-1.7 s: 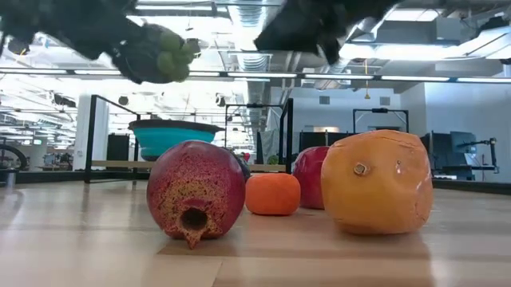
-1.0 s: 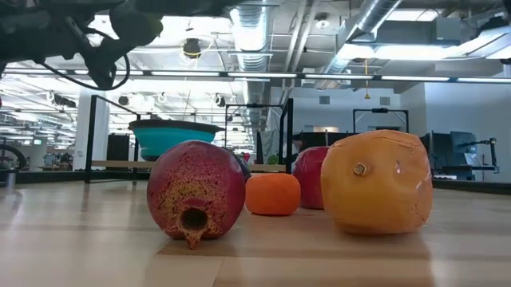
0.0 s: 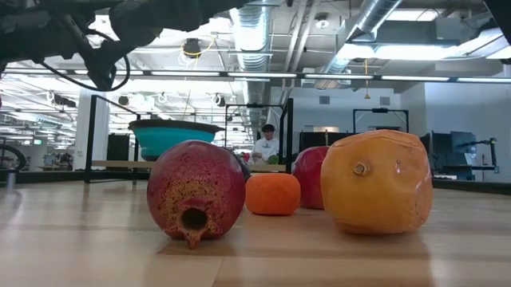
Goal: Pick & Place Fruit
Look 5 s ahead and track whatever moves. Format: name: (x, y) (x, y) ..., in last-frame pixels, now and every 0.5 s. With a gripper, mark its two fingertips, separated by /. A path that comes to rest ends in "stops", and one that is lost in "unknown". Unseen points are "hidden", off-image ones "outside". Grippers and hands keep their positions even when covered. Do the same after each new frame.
green grape bunch: (136, 24) (175, 53) (200, 80) hidden hidden hidden hidden hidden hidden hidden hidden
dark avocado: (221, 175) (221, 175) (221, 175) (221, 175) (221, 175) (221, 175) (221, 175) (221, 175) (219, 174) (214, 172) (204, 145)
robot's left gripper: (143, 40)/(125, 4) (153, 33)/outside (150, 47)/(145, 25) (149, 41)/(138, 20) (147, 37)/(134, 14) (147, 38)/(134, 14) (149, 49)/(134, 27) (160, 72)/(137, 50) (239, 116)/(220, 97) (233, 176)/(213, 176) (219, 150)/(209, 138)
robot's right gripper: (129, 22)/(139, 18) (166, 38)/(176, 41) (192, 65)/(201, 70) (180, 108)/(190, 113) (180, 119)/(193, 125) (188, 105)/(205, 113) (229, 35)/(236, 42) (295, 38)/(296, 50) (297, 73)/(313, 94) (264, 88)/(283, 107) (256, 84)/(273, 100)

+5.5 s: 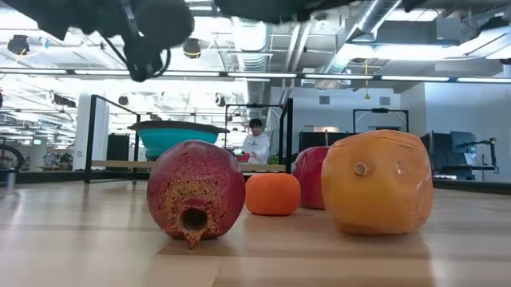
dark avocado: (165, 21) (159, 17) (159, 18) (171, 52) (187, 49) (190, 40) (191, 40) (188, 28) (187, 31) (182, 29) (171, 26)
robot's left gripper: (183, 40)/outside (178, 34)/outside (179, 35)/outside (189, 32)/outside (166, 9)/outside (181, 10)/(157, 18) (196, 8)/(182, 32) (207, 31)/(195, 58) (205, 23)/(194, 45) (200, 27)/(190, 38) (178, 37)/(167, 30)
robot's right gripper: (213, 5)/(220, 15) (169, 22)/(176, 13) (145, 9)/(155, 1) (150, 26)/(159, 33) (176, 33)/(188, 60) (183, 18)/(186, 53) (184, 19)/(185, 55) (182, 9)/(182, 48) (182, 15)/(182, 54) (190, 14)/(186, 65) (215, 79)/(227, 115)

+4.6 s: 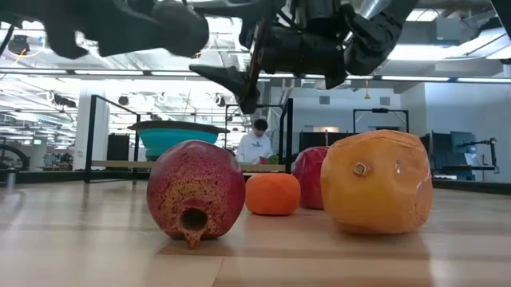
dark avocado: (180, 29) (169, 26) (188, 73) (190, 116) hidden hidden hidden hidden hidden hidden hidden
dark red fruit: hidden hidden hidden hidden hidden hidden hidden hidden (255, 118) (225, 32) (219, 11)
robot's left gripper: (196, 26)/(183, 35) (181, 35)/(180, 24) (193, 78)/(204, 75) (195, 120)/(206, 120) (189, 123)/(206, 124) (202, 67)/(209, 57) (213, 35)/(202, 21) (212, 66)/(202, 55) (203, 48)/(193, 34) outside outside
robot's right gripper: (193, 20)/(190, 73) (224, 90)/(239, 118) (188, 43)/(204, 80) (186, 35)/(201, 74) (186, 35)/(201, 75) (215, 42)/(230, 75) (339, 76)/(338, 94) (366, 189)/(351, 179) (288, 176)/(286, 173) outside/(200, 21) outside/(200, 18)

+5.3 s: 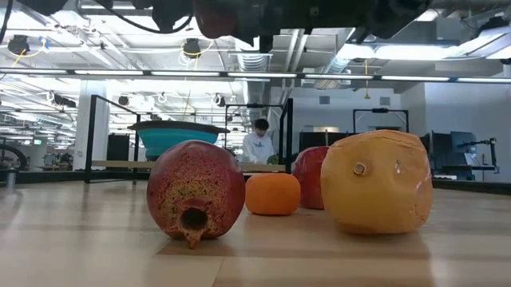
dark red fruit: (219, 13) (222, 20) (200, 56) (178, 92) (168, 111) (164, 118) (154, 124) stops
red-yellow apple: (321, 178) (321, 178) (321, 178) (321, 178) (321, 178) (321, 178) (321, 178) (321, 178) (321, 178) (321, 178) (264, 106)
robot's left gripper: outside outside (197, 2)/outside (172, 76)/(183, 73) (167, 107)/(180, 108) (163, 104)/(176, 105) (150, 113)/(166, 116) (154, 106)/(172, 106) (175, 60)/(176, 40) (176, 53)/(164, 29) (182, 58)/(170, 35)
robot's right gripper: outside/(200, 19) (191, 18)/(202, 40) (232, 86)/(249, 96) (222, 62)/(240, 75) (222, 60)/(240, 74) (222, 60)/(240, 74) (222, 60)/(240, 74) (222, 60)/(240, 74) (268, 60)/(271, 80) (322, 151)/(307, 158) (309, 167)/(301, 173)

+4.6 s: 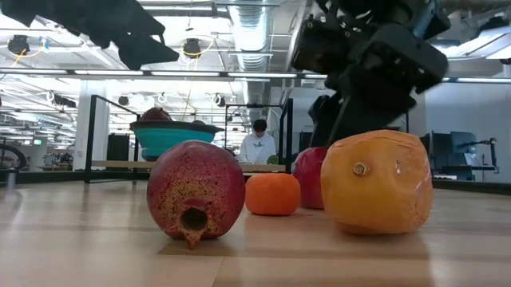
red-yellow apple: (321, 178) (250, 89) (217, 4) hidden hidden hidden hidden hidden (177, 8) (178, 97) (180, 114)
robot's left gripper: (178, 58)/(166, 34) (183, 51)/(169, 29) outside outside outside outside outside outside (183, 9)/outside (181, 100)/(191, 96) (182, 115)/(194, 113)
robot's right gripper: (323, 165)/(306, 170) (280, 152)/(276, 162) outside/(215, 14) outside outside outside (230, 5)/(218, 48) (211, 14)/(210, 57) (210, 3)/(209, 48) stops

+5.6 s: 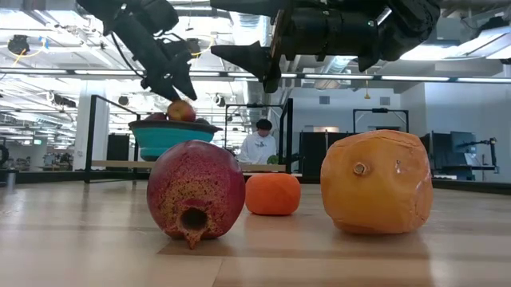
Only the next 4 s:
red-yellow apple: (181, 113) (181, 113) (186, 113) (185, 114) (175, 117) (165, 120) stops
robot's left gripper: (182, 104)/(195, 99) (179, 108)/(190, 108) (187, 108)/(195, 105) (186, 108)/(194, 100) (175, 108)/(183, 101) (170, 116)/(181, 110) (170, 97)/(182, 89) (174, 16)/outside (167, 20)/outside
robot's right gripper: (209, 5)/(209, 50) (209, 5)/(209, 50) (209, 5)/(209, 50) (209, 5)/(209, 50) (209, 5)/(209, 50) (209, 5)/(209, 50) (208, 8)/(210, 52) (227, 10)/(227, 53) (256, 128)/(250, 149)

